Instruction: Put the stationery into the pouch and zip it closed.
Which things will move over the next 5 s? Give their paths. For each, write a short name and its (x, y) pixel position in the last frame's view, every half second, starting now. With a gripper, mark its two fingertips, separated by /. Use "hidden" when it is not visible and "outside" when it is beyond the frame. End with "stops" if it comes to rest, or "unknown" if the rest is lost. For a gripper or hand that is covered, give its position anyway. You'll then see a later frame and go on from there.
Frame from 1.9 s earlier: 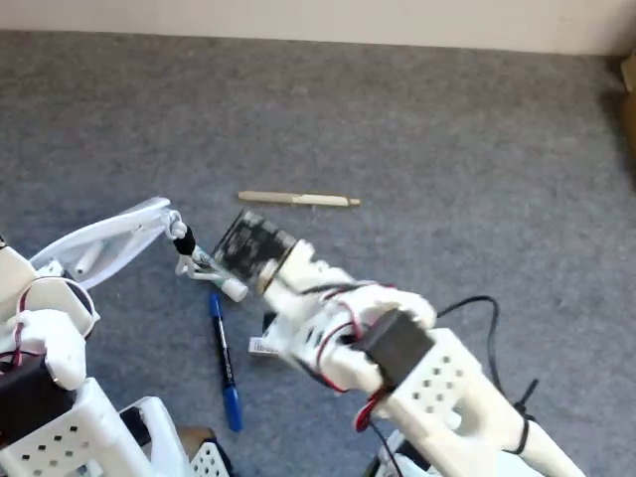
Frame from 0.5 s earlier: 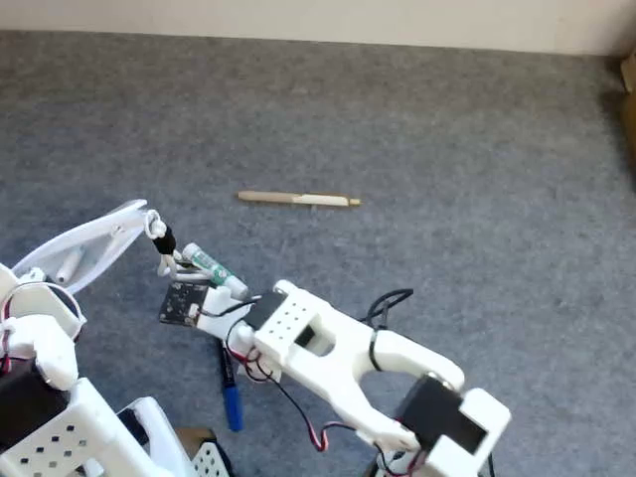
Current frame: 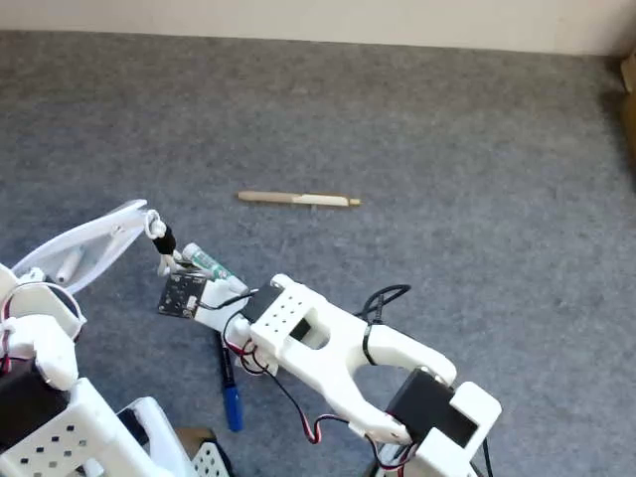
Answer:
translucent white zipper pouch: (81, 248) (81, 248) (115, 241) (142, 235) (151, 233) (152, 233) (153, 236) (154, 238) (157, 241) stops
white eraser: hidden hidden hidden (246, 303) (227, 286) (198, 271) (182, 256) (165, 242) (169, 250) hidden hidden
left gripper: (42, 278)/(52, 284) (42, 278)/(52, 284) (70, 266)/(80, 273) (94, 258)/(104, 265) (103, 255)/(113, 263) (104, 256)/(114, 264) (106, 257)/(115, 265) (107, 258)/(117, 266) stops
right gripper: (261, 357)/(268, 336) (262, 356)/(270, 335) (245, 335)/(258, 314) (227, 310)/(246, 288) (203, 286)/(225, 262) (174, 273)/(195, 245) (155, 256)/(175, 230) (136, 239)/(154, 216) (139, 246)/(157, 226) (144, 253)/(163, 224) (147, 257)/(165, 227)

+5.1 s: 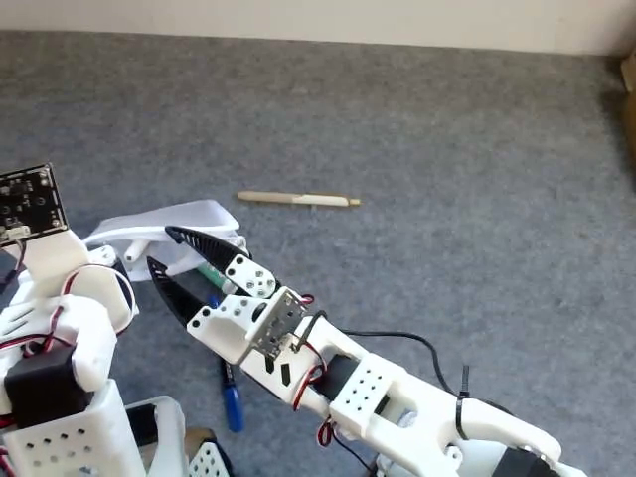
translucent white zipper pouch: (159, 238) (157, 238) (124, 243) (117, 244) stops
beige pen: (298, 199) (298, 199) (298, 199) (298, 199) (298, 199) (298, 199) (298, 199) (298, 193) hidden (297, 233) (298, 229)
left gripper: (111, 258)/(121, 266) (109, 258)/(119, 266) (79, 264)/(89, 272) (74, 267)/(84, 275) stops
right gripper: (147, 257)/(165, 228) (172, 273)/(190, 244) (207, 253)/(225, 228) (234, 221)/(254, 203) (260, 210)/(276, 191) (272, 212)/(283, 187) (276, 212)/(283, 185) (277, 200)/(283, 186) (277, 211)/(287, 199) (275, 225)/(286, 213) (275, 221)/(286, 209)

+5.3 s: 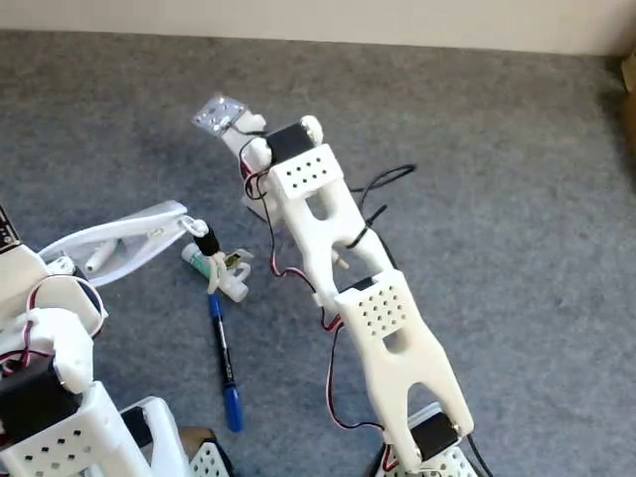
beige pen: (299, 228) (297, 222) (308, 227) hidden hidden hidden (210, 246) (186, 284) (166, 306) (149, 273) (131, 211)
right gripper: (275, 219)/(286, 207) (273, 213)/(284, 201) (283, 215)/(294, 203) (275, 235)/(286, 223) (253, 250)/(265, 238) (224, 251)/(238, 237) (193, 248)/(210, 234) (168, 286)/(186, 267) (150, 310)/(173, 290) (135, 281)/(160, 259) (117, 214)/(141, 199)

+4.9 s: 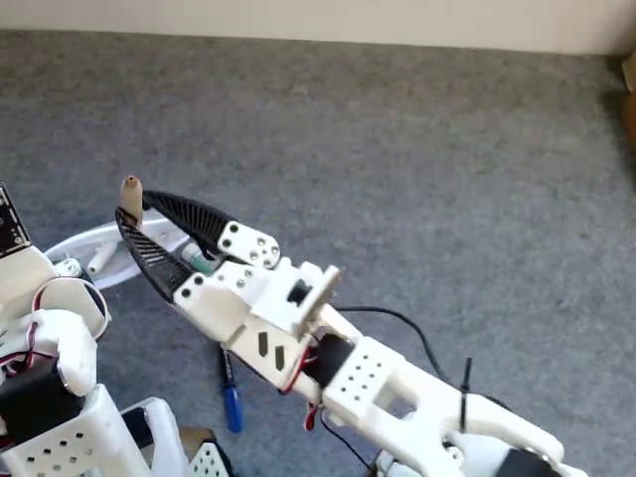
translucent white zipper pouch: (120, 245) (120, 245) (120, 245) (120, 245) (120, 245) (114, 244) (101, 243) (95, 242) (89, 241) (86, 241) (80, 242)
beige pen: (131, 207) (133, 228) (134, 249) (121, 253) (121, 253) (117, 252) (109, 253) (98, 253) (89, 252) (86, 252) (72, 257)
left gripper: (78, 269)/(87, 277) (78, 269)/(87, 277) (78, 269)/(87, 277) (78, 269)/(87, 277) (78, 269)/(87, 277) (72, 269)/(81, 277) (60, 272)/(70, 279) (54, 273)/(64, 280) (49, 273)/(59, 280) (49, 273)/(59, 280) (42, 275)/(52, 282)
right gripper: (117, 209)/(142, 195) (117, 234)/(137, 214) (116, 259)/(132, 233) (118, 274)/(132, 247) (114, 319)/(119, 311) (117, 314)/(123, 304) (174, 348)/(179, 340) (188, 340)/(200, 327) (200, 333)/(220, 317) (203, 334)/(231, 317) (208, 332)/(237, 318)

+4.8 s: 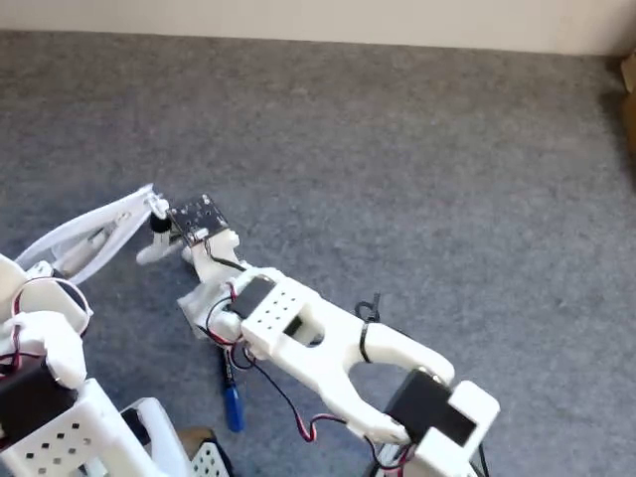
translucent white zipper pouch: (84, 240) (74, 245) (74, 245) (74, 245) (74, 245) (74, 246) (95, 240) (120, 233) (141, 230) (148, 230) (148, 230)
beige pen: (84, 251) (54, 266) (54, 266) (54, 266) (54, 266) (54, 268) (71, 261) (93, 253) (113, 248) (120, 247) (120, 247)
blue marker: (225, 362) (225, 362) (227, 363) (229, 364) (247, 370) (253, 372) (245, 357) (234, 337) (221, 317) (203, 286) (176, 264)
left gripper: (49, 272)/(59, 279) (32, 279)/(42, 285) (32, 279)/(42, 285) (32, 279)/(42, 285) (32, 279)/(42, 285) (33, 281)/(43, 287) (55, 273)/(65, 280) (82, 263)/(92, 271) (99, 258)/(109, 266) stops
right gripper: (206, 332)/(236, 317) (211, 333)/(238, 320) (214, 334)/(238, 321) (220, 333)/(239, 323) (229, 334)/(243, 327) (231, 333)/(244, 327) (223, 314)/(237, 306) (212, 291)/(227, 281) (205, 273)/(221, 261) (195, 248)/(215, 235) (164, 250)/(185, 233)

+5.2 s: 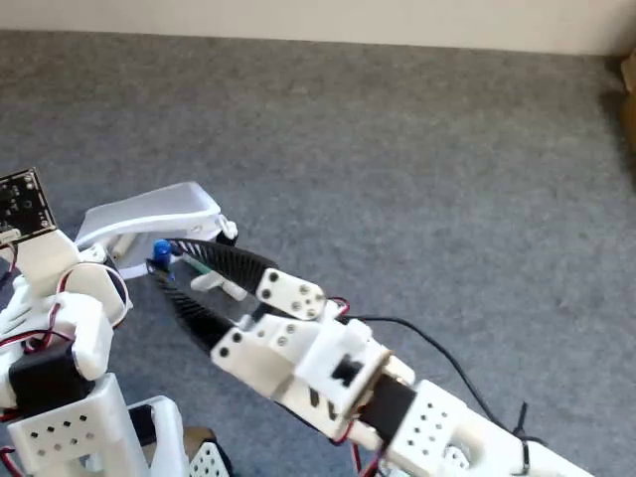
translucent white zipper pouch: (148, 230) (148, 230) (148, 230) (148, 230) (129, 234) (74, 242) (63, 244) (53, 246) stops
beige pen: (120, 247) (119, 248) (119, 248) (119, 247) (104, 250) (57, 263) (45, 266) (33, 268) stops
blue marker: (164, 260) (141, 250) (150, 252) (148, 248) (131, 252) (77, 262) (65, 262) (53, 261) stops
left gripper: (103, 256)/(113, 264) (103, 256)/(112, 264) (102, 256)/(112, 264) (102, 256)/(112, 264) (82, 261)/(92, 269) (28, 277)/(38, 283) (17, 281)/(27, 287) (7, 284)/(17, 290) stops
right gripper: (147, 260)/(167, 241) (127, 254)/(140, 233) (141, 256)/(152, 238) (155, 268)/(184, 217) (160, 277)/(191, 225) (173, 294)/(201, 245) (190, 298)/(216, 255) (207, 301)/(232, 264) (216, 300)/(233, 274) (217, 293)/(231, 274) (215, 284)/(229, 266)

